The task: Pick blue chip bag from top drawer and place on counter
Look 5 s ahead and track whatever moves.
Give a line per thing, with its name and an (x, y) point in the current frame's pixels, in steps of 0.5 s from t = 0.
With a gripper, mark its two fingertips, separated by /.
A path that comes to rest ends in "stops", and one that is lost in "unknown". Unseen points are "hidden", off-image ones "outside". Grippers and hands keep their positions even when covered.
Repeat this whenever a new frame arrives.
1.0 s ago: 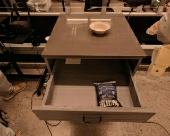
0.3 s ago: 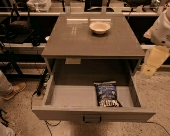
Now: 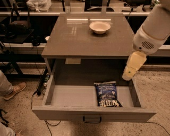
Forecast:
blue chip bag: (107, 95) (107, 95) (107, 95) (107, 95) (107, 95) (107, 95) (107, 95) (107, 95) (107, 95) (108, 94) (116, 94)
robot gripper: (126, 79)/(134, 46) (117, 80)/(128, 56) (109, 83)/(124, 65) (102, 87)/(120, 73) (95, 90)/(117, 81) (94, 91)/(117, 85) (95, 90)/(118, 85) (95, 88)/(120, 85) (97, 89)/(118, 87) (101, 89)/(114, 87) (110, 87)/(120, 86)

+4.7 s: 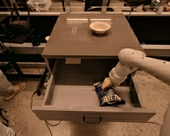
blue chip bag: (108, 94) (120, 93) (128, 93) (133, 90) (144, 77) (144, 74) (141, 61) (136, 44) (129, 34) (123, 31) (120, 34)
robot gripper: (103, 89)/(113, 87) (114, 86)/(123, 86) (121, 84)/(129, 84) (127, 81)/(134, 81) (139, 67)/(145, 69) (138, 64)/(145, 66) (136, 52)/(143, 54) (133, 35)/(140, 37) (127, 25)/(134, 27) (120, 21)/(129, 24) (113, 24)/(126, 27)

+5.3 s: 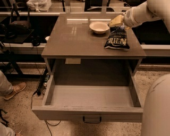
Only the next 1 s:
blue chip bag: (118, 37) (123, 37) (127, 38)
robot gripper: (109, 25)/(124, 29) (110, 21)/(132, 30) (116, 16)/(138, 29)

